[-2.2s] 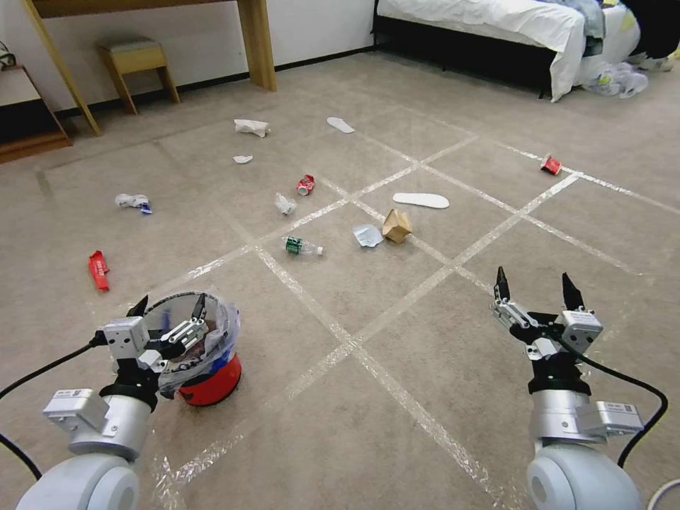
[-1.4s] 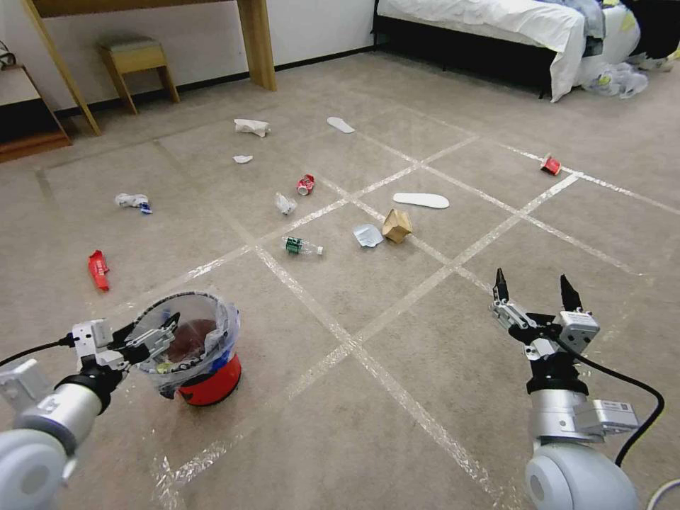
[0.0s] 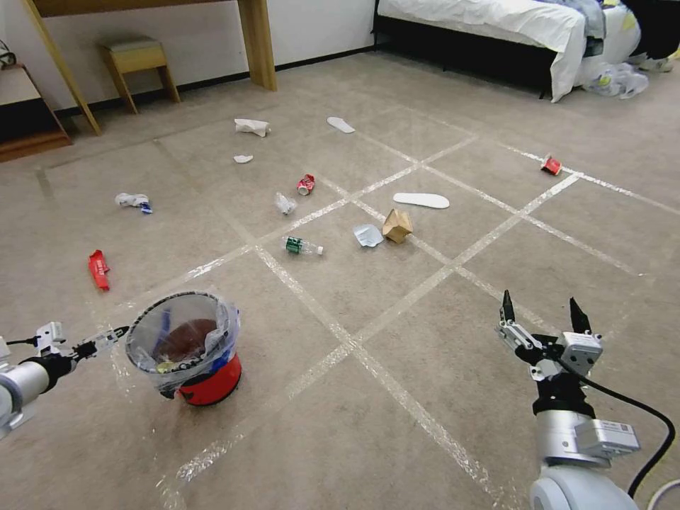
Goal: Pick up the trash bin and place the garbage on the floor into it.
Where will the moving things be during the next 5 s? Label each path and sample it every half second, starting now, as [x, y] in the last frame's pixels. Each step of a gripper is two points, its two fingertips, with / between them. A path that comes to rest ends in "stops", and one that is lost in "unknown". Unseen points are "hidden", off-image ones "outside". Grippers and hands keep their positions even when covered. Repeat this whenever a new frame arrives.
red trash bin with plastic liner: [187, 348] [187, 348] [187, 348] [187, 348] [186, 349] [183, 353] [187, 352] [198, 355] [202, 373] [194, 387] [186, 394]
robot's left gripper: [94, 345]/[128, 328] [105, 349]/[138, 331] [111, 345]/[143, 326] [126, 346]/[157, 328] [134, 348]/[156, 337] [140, 346]/[143, 345] [138, 339]/[138, 339] [158, 339]/[159, 339] [151, 361]/[151, 361] [147, 385]/[147, 385] [136, 385]/[136, 385]
robot's right gripper: [575, 302]/[509, 293] [569, 298]/[505, 289] [559, 296]/[498, 288] [559, 294]/[498, 286] [559, 294]/[499, 285] [558, 293]/[498, 284] [558, 291]/[498, 282] [578, 292]/[515, 281] [577, 282]/[517, 271] [587, 281]/[521, 272] [586, 283]/[522, 274]

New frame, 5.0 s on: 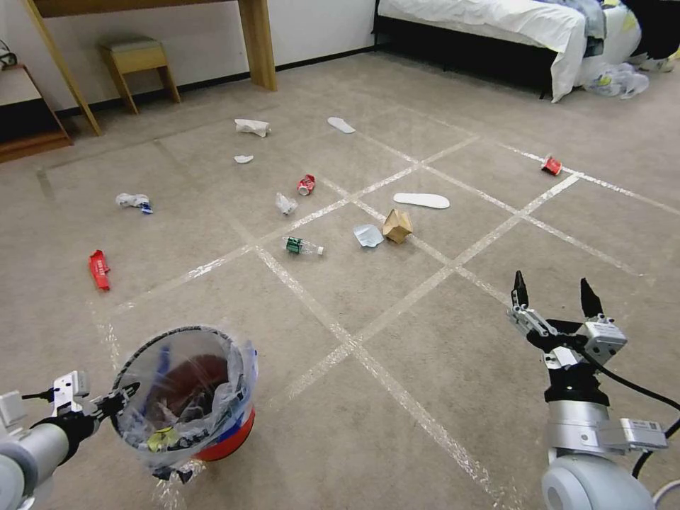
red trash bin with plastic liner: [186, 394] [180, 392] [176, 392] [174, 391] [172, 389] [170, 388] [170, 385] [163, 386] [150, 392] [141, 391] [143, 391]
brown paper bag: [397, 225] [398, 231] [404, 251] [409, 274] [413, 297] [417, 315] [419, 324] [419, 324] [420, 329] [424, 340] [424, 340]
pale blue face mask: [368, 236] [368, 241] [371, 263] [374, 287] [377, 312] [378, 331] [379, 341] [379, 341] [380, 346] [382, 358] [382, 358]
robot's left gripper: [136, 385]/[136, 385] [130, 383]/[131, 383] [124, 385]/[124, 385] [124, 386]/[125, 386] [121, 383]/[122, 382] [120, 381]/[121, 381] [119, 380]/[120, 380] [114, 381]/[114, 381] [92, 390]/[92, 390] stops
robot's right gripper: [586, 283]/[522, 274] [586, 281]/[522, 273] [586, 281]/[522, 273] [588, 283]/[522, 274] [588, 283]/[523, 275] [588, 281]/[523, 272] [588, 279]/[523, 271] [585, 278]/[521, 270] [578, 277]/[515, 269] stops

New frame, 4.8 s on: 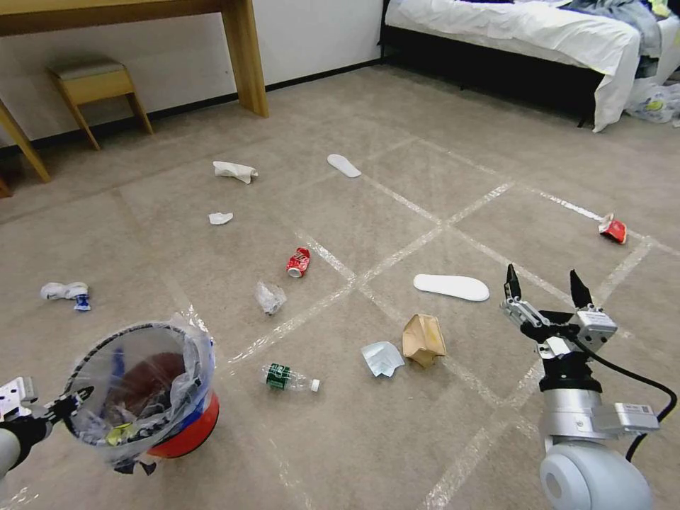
red trash bin with plastic liner: [143, 391] [142, 391] [143, 393] [137, 401] [133, 404] [130, 408] [131, 410] [141, 402] [165, 380] [190, 375] [216, 370]
brown paper bag: [424, 340] [424, 340] [424, 340] [424, 340] [424, 340] [423, 340] [420, 337] [429, 320] [425, 276] [326, 275] [227, 274]
robot's left gripper: [89, 389]/[90, 389] [89, 389]/[90, 389] [89, 393]/[90, 393] [82, 402]/[82, 402] [77, 405]/[78, 404] [75, 408]/[76, 407] [74, 412]/[75, 412] [83, 406]/[83, 405] [119, 372]/[119, 372] [166, 359]/[167, 358] [168, 357]/[169, 356]
robot's right gripper: [576, 275]/[513, 267] [552, 292]/[495, 283] [505, 351]/[457, 342] [464, 358]/[425, 352] [448, 347]/[412, 343] [440, 339]/[412, 336] [428, 342]/[419, 341] [437, 335]/[437, 335] [454, 270]/[454, 270] [378, 242]/[378, 242] [260, 290]/[259, 291]

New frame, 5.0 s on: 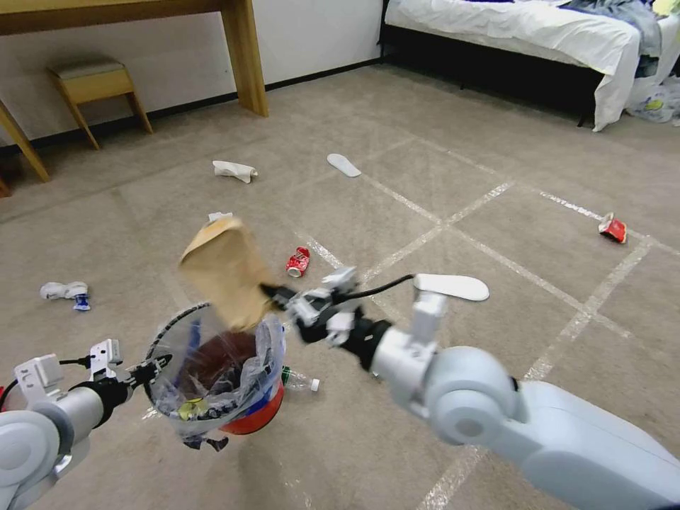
red trash bin with plastic liner: [216, 370] [216, 366] [217, 364] [218, 364] [217, 365] [217, 367] [216, 369] [209, 368] [202, 368] [199, 371] [199, 377]
brown paper bag: [227, 274] [214, 309] [206, 333] [204, 340] [208, 349] [216, 360] [223, 371] [216, 370] [208, 370] [205, 373] [205, 379]
robot's left gripper: [168, 357]/[169, 356] [167, 355]/[167, 355] [172, 351]/[173, 351] [172, 351]/[173, 351] [172, 352]/[172, 351] [172, 354]/[172, 353] [171, 356]/[171, 356] [166, 356]/[167, 356] [152, 355]/[152, 355] [150, 360]/[151, 359] [153, 367]/[154, 367]
robot's right gripper: [260, 290]/[259, 291] [237, 327]/[237, 327] [232, 332]/[232, 332] [230, 344]/[230, 344] [244, 340]/[232, 351] [258, 329]/[222, 358] [248, 295]/[201, 327] [286, 241]/[237, 262] [352, 254]/[308, 265] [424, 322]/[383, 333] [421, 315]/[397, 345]

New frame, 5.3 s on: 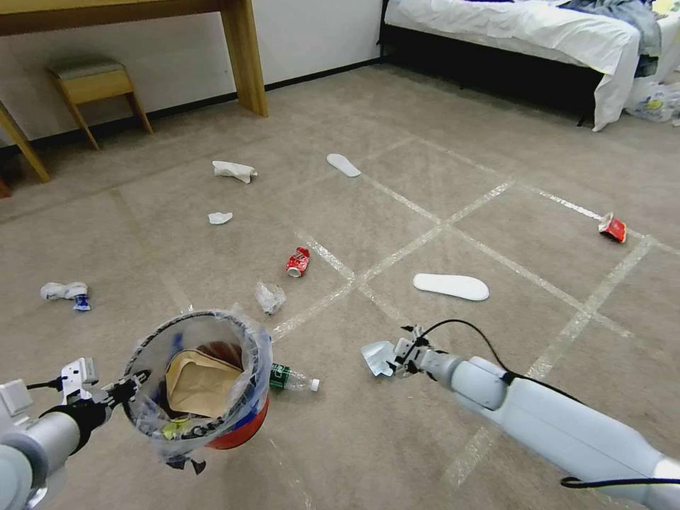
red trash bin with plastic liner: [199, 380] [192, 387] [191, 390] [192, 392] [193, 393] [192, 394] [195, 396] [195, 395] [197, 397] [199, 399] [197, 402]
brown paper bag: [205, 382] [199, 390] [198, 394] [199, 395] [200, 396] [199, 397] [202, 399] [202, 398] [204, 400] [205, 402] [203, 406]
robot's left gripper: [148, 371]/[149, 371] [141, 379]/[141, 379] [139, 384]/[140, 383] [140, 385]/[141, 385] [140, 387]/[140, 387] [140, 388]/[141, 387] [143, 390]/[144, 389] [143, 389]/[144, 388] [146, 389]/[146, 388] [147, 390]/[148, 390] [143, 397]/[144, 396]
robot's right gripper: [405, 325]/[389, 359] [394, 335]/[381, 367] [376, 335]/[363, 366] [377, 330]/[363, 359] [373, 335]/[361, 358] [375, 344]/[371, 351] [388, 344]/[388, 344] [392, 319]/[391, 319] [403, 321]/[398, 326] [412, 324]/[395, 344] [412, 331]/[390, 357]

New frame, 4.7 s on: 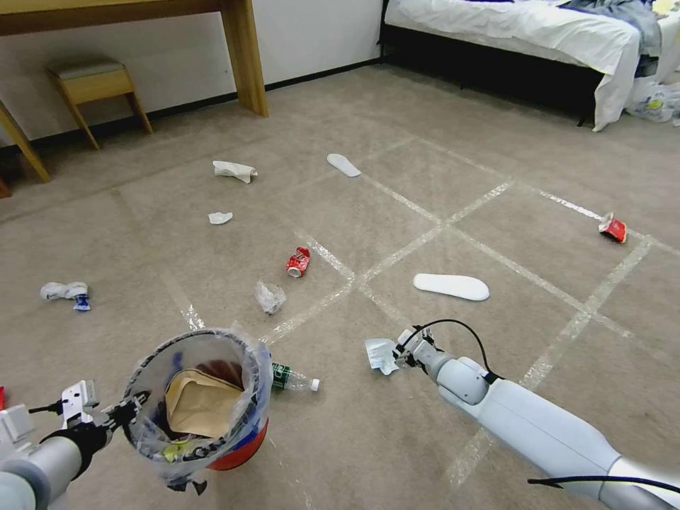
red trash bin with plastic liner: [199, 401] [195, 404] [195, 406] [192, 411] [191, 413] [193, 411] [195, 402] [200, 392] [210, 387] [219, 381] [220, 374]
brown paper bag: [205, 404] [201, 407] [201, 409] [197, 413] [197, 415] [199, 413] [201, 405] [206, 396] [217, 391] [226, 384] [228, 378]
pale blue face mask: [384, 356] [384, 356] [380, 356] [381, 357] [383, 359] [391, 351] [382, 318] [330, 276] [278, 272] [251, 310] [240, 353]
robot's left gripper: [147, 393]/[148, 392] [142, 397]/[143, 396] [142, 400]/[143, 399] [139, 405]/[140, 404] [139, 407]/[140, 407] [140, 407]/[141, 406] [141, 397]/[142, 397] [144, 382]/[144, 382] [158, 374]/[159, 374] [166, 366]/[167, 366] [170, 361]/[170, 361]
robot's right gripper: [415, 326]/[393, 351] [407, 333]/[385, 358] [391, 334]/[370, 358] [383, 335]/[368, 351] [387, 340]/[378, 350] [395, 343]/[395, 343] [392, 307]/[392, 307] [334, 253]/[333, 253] [281, 242]/[281, 242] [255, 289]/[254, 289] [244, 331]/[244, 332]

